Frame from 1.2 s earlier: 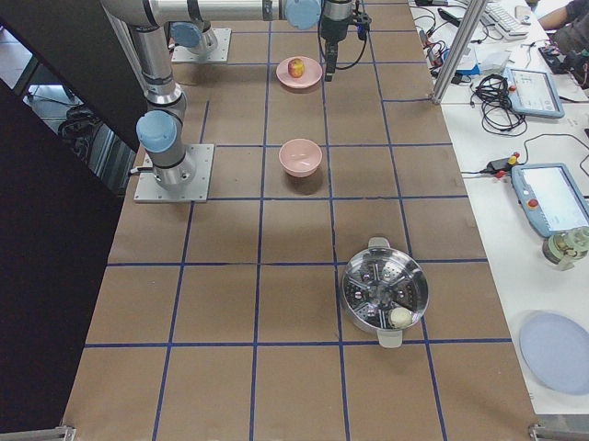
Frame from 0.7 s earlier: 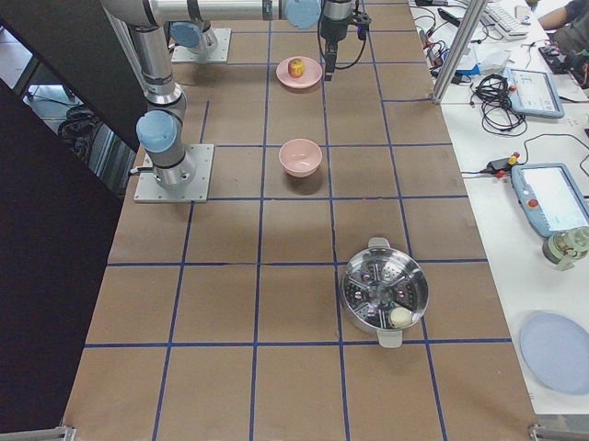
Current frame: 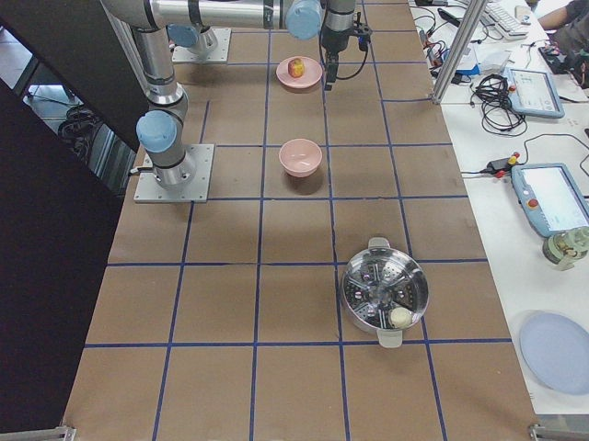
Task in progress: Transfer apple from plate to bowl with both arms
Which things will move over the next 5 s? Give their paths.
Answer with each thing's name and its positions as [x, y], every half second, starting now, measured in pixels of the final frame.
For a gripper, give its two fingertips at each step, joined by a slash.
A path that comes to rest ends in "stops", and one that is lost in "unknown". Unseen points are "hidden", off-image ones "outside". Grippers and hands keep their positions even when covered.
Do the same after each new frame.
red-yellow apple: [296, 67] hidden hidden hidden [296, 67] [296, 58] [296, 48] [295, 36] hidden hidden [308, 104]
pink bowl: [300, 157] [300, 157] [300, 157] [302, 156] [304, 155] [305, 141] [306, 125] [306, 111] stops
left gripper: outside [303, 35]/[303, 30] [302, 51]/[302, 45] [301, 62]/[301, 56] [299, 72]/[299, 64] [300, 64]/[300, 56] [300, 53]/[300, 46] [301, 42]/[301, 35] [306, 46]/[306, 40] [314, 83]/[307, 76] [318, 106]/[307, 98]
right gripper: [329, 90]/[329, 85] [322, 149]/[324, 143] [315, 168]/[319, 162] [310, 171]/[314, 166] [304, 172]/[309, 167] [304, 157]/[308, 152] [304, 140]/[308, 135] [306, 127]/[310, 121] [323, 124]/[326, 117] [333, 108]/[335, 102] [339, 98]/[340, 93]

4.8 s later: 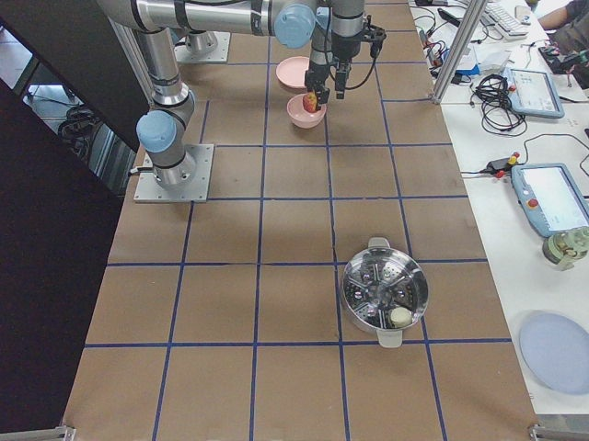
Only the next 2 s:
red-yellow apple: [310, 102] [305, 108] [301, 113] stops
right gripper: [340, 98]/[341, 93] [339, 99]/[339, 93] [338, 98]/[338, 93] [335, 88]/[335, 83] [333, 77]/[333, 73]

